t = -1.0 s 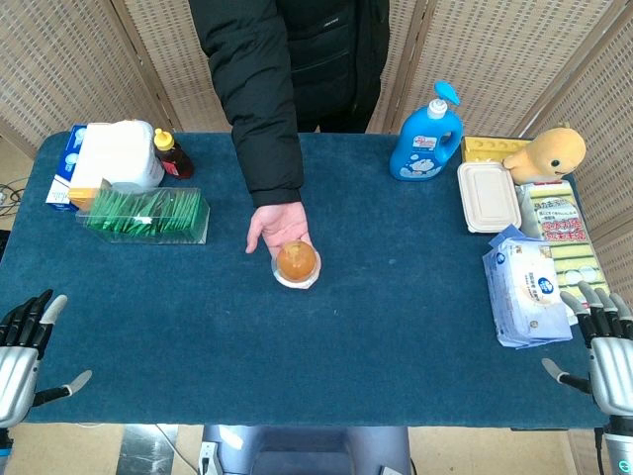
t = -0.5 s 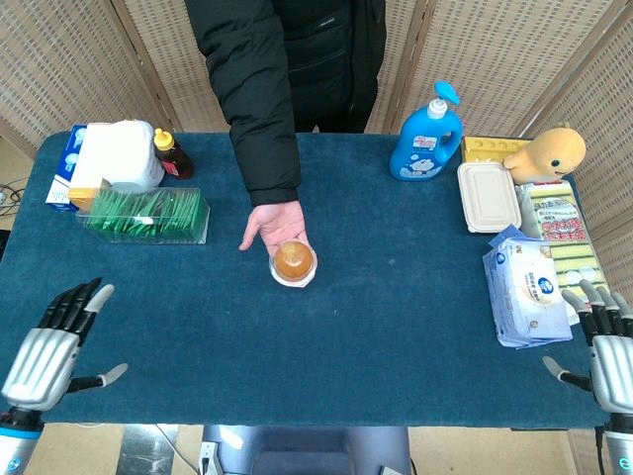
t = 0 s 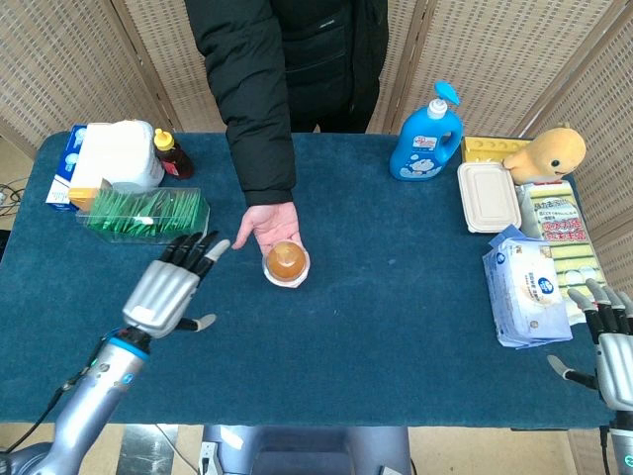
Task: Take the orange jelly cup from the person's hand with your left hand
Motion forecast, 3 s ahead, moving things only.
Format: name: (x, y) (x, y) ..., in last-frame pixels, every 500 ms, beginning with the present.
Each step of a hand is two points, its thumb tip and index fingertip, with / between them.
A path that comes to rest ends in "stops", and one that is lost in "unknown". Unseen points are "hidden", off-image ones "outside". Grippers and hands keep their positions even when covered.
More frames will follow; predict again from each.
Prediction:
orange jelly cup: (286, 262) (286, 264) (285, 263) (286, 267) (285, 277) (252, 299) (237, 304)
left robot hand: (215, 317)/(228, 241) (282, 297)/(302, 229) (284, 292)/(300, 233) (283, 293)/(299, 239) (280, 305)/(297, 250) (246, 327)/(262, 274) (233, 327)/(245, 279)
person's hand: (234, 247)/(274, 275) (232, 247)/(274, 276) (228, 247)/(272, 276) (226, 250)/(271, 278) (232, 251)/(280, 278) (236, 244)/(290, 275) (228, 237)/(283, 272)

